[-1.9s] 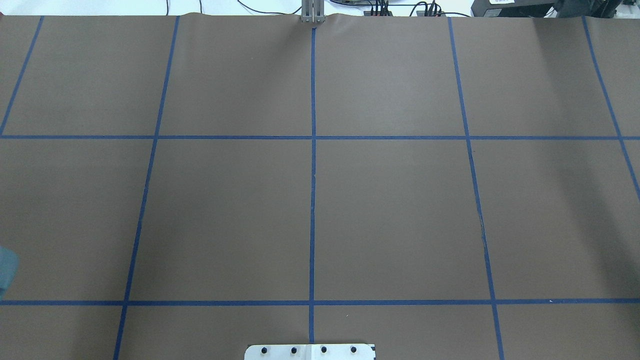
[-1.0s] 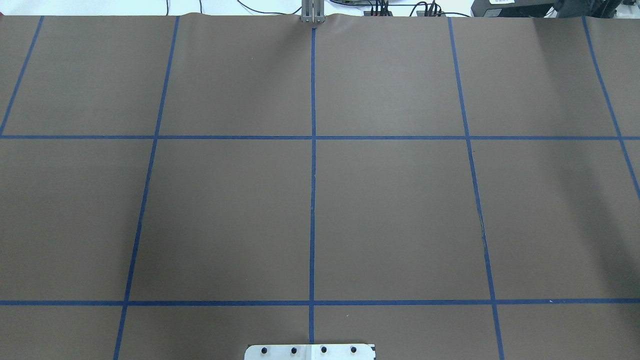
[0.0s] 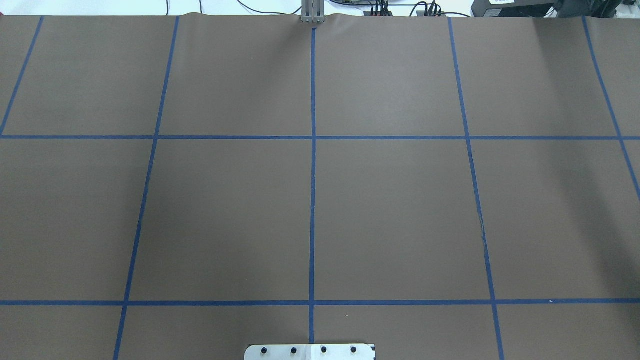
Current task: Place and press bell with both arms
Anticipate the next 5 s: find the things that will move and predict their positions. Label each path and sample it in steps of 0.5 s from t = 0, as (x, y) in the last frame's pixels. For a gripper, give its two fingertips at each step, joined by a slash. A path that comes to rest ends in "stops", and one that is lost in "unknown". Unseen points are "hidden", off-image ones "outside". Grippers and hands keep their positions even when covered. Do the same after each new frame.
blue bell with cream base: hidden hidden hidden hidden hidden hidden (69, 312) (94, 228) (107, 138) (160, 102) (212, 84)
robot's left gripper: outside outside outside outside outside outside/(86, 356) (47, 315)/(89, 305) (80, 231)/(119, 225) (86, 138)/(127, 136) (141, 99)/(177, 97) (201, 78)/(231, 79)

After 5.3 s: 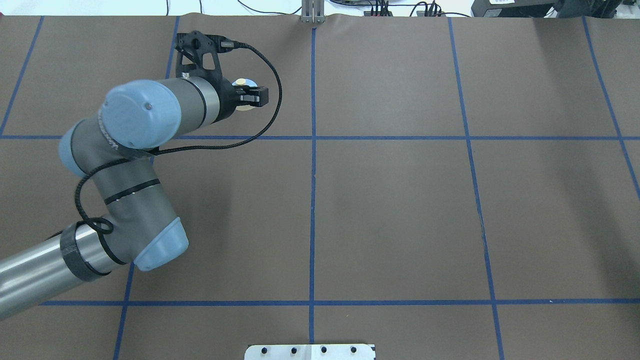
blue bell with cream base: (244, 94) (282, 111) (304, 130) (316, 142) (317, 149) stops
robot's left gripper: (234, 89)/(262, 92) (272, 108)/(298, 112) (292, 125)/(316, 129) (302, 134)/(326, 138) (302, 140)/(326, 144) (307, 139)/(337, 144) (301, 118)/(336, 126) (254, 72)/(289, 84) (156, 66)/(191, 81) (50, 74)/(87, 92) outside/(20, 102)
robot's right gripper: outside outside outside outside outside outside outside outside (543, 71)/(584, 70) (428, 91)/(462, 93) (370, 103)/(372, 103)

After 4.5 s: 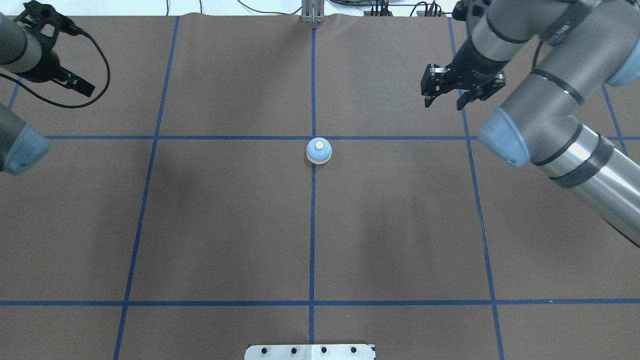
robot's left gripper: (50, 74)/(87, 92) outside/(20, 102) outside outside outside outside outside outside outside outside outside
robot's right gripper: (428, 91)/(462, 93) (370, 103)/(372, 103) (335, 115)/(335, 115) (326, 126)/(326, 126) (320, 127)/(320, 127) (322, 132)/(322, 132) (323, 138)/(323, 138) (320, 132)/(320, 132) (327, 98)/(347, 98) (428, 93)/(469, 88) (509, 109)/(550, 102)

